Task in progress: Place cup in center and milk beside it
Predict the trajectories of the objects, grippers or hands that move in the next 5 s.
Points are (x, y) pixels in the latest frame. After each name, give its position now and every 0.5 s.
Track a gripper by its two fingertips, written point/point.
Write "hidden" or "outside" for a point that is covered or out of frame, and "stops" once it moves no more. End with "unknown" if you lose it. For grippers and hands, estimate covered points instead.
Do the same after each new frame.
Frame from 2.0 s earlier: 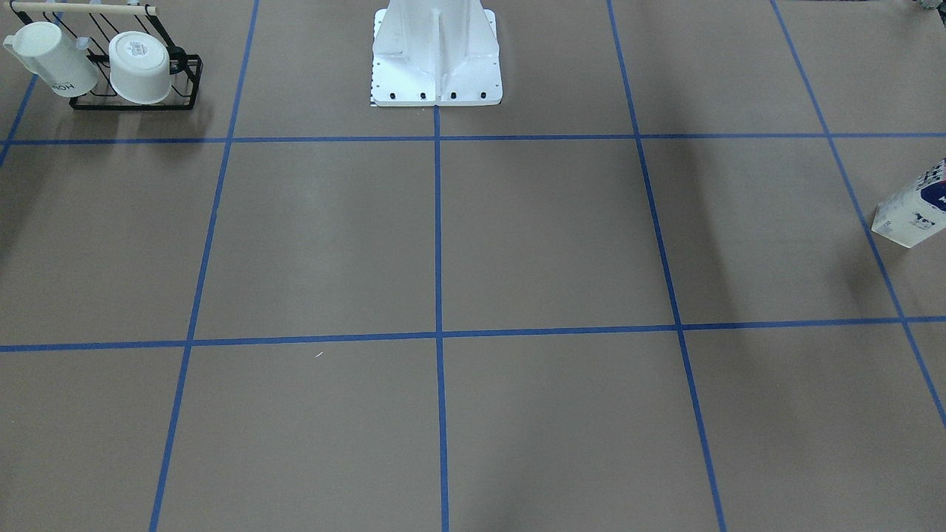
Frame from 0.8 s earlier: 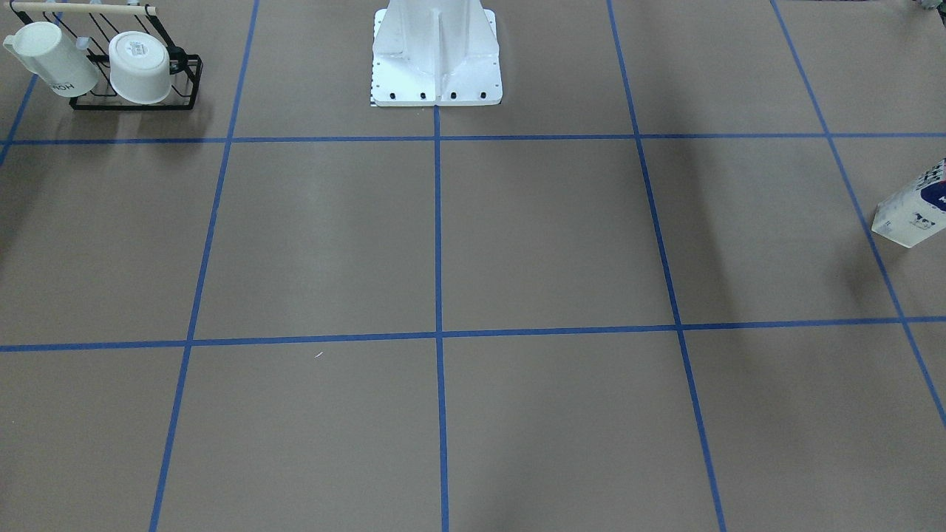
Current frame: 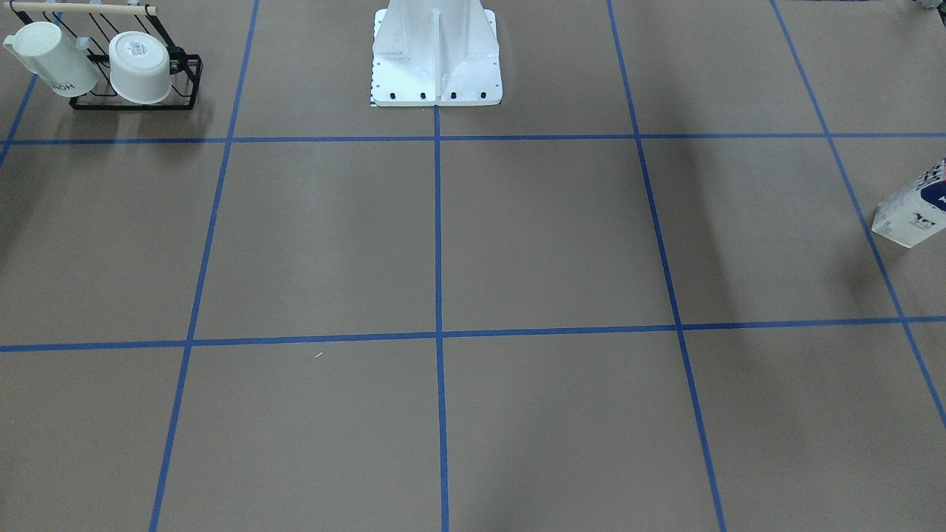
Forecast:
white cup with handle: hidden hidden hidden (314, 341) (401, 319) (411, 318) stops
left gripper: outside outside outside (300, 312)/(290, 337) (399, 294)/(393, 316) (414, 294)/(407, 315) (421, 296)/(414, 317) (424, 299)/(418, 322) (354, 309)/(349, 333) (240, 319)/(237, 344) (108, 322)/(108, 347)

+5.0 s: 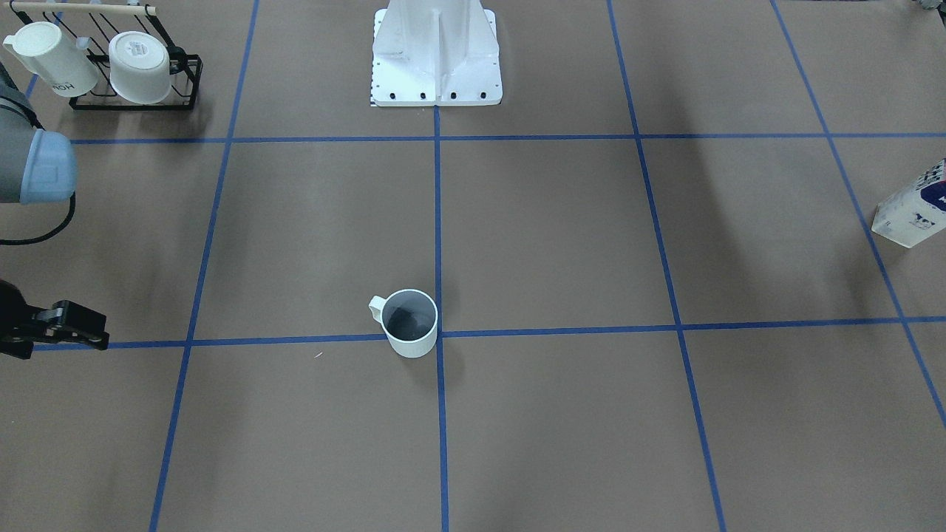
blue and white milk carton: (918, 205) (918, 205) (918, 205) (918, 206) (919, 206) (920, 210) (922, 231) (925, 252) (830, 275) (695, 294) (563, 309)
left gripper: (105, 322)/(105, 347) (82, 316)/(83, 340) (60, 310)/(61, 334) (59, 309)/(60, 332) (63, 310)/(64, 332) (67, 310)/(67, 332) (67, 309)/(67, 332) (67, 308)/(67, 331) (62, 294)/(63, 319) (58, 285)/(60, 311) (57, 283)/(58, 309)
right gripper: outside outside outside outside outside outside outside outside (791, 259)/(840, 273) (700, 270)/(750, 281) (549, 290)/(602, 294)

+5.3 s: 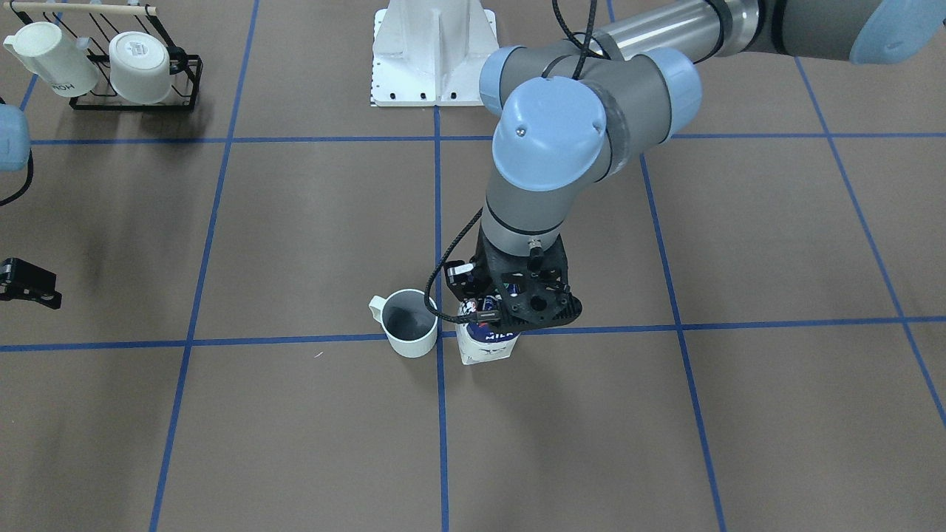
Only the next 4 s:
blue and white milk carton: (488, 318) (478, 314) (469, 310) stops
right gripper: (464, 301)/(517, 301) (451, 297)/(510, 297) (453, 290)/(517, 290) (589, 264)/(656, 265) (725, 238)/(795, 240) (844, 216)/(916, 219) outside outside outside

